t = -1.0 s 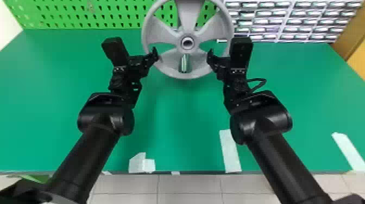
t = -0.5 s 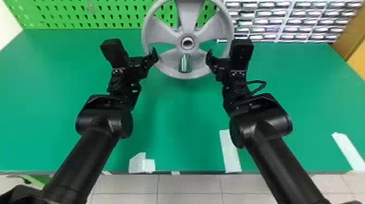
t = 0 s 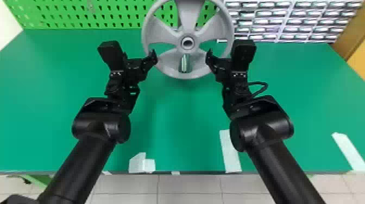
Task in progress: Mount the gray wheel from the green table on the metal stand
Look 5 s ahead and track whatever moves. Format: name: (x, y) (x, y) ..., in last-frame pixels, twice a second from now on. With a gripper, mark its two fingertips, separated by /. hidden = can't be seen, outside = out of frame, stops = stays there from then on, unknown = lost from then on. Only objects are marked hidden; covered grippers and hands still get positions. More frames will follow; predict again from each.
robot's left gripper: (127, 51)/(154, 48) (126, 51)/(153, 49) (124, 50)/(152, 48) (119, 55)/(147, 54) (108, 62)/(137, 63) (98, 64)/(128, 66) (93, 65)/(123, 67) (89, 64)/(120, 66) stops
robot's right gripper: (214, 46)/(243, 48) (216, 49)/(245, 51) (217, 49)/(246, 50) (217, 50)/(247, 51) (218, 57)/(248, 56) (226, 64)/(254, 63) (228, 69)/(256, 67) (230, 71)/(258, 70) (230, 72)/(258, 72) (233, 72)/(260, 73) (233, 73)/(261, 73)

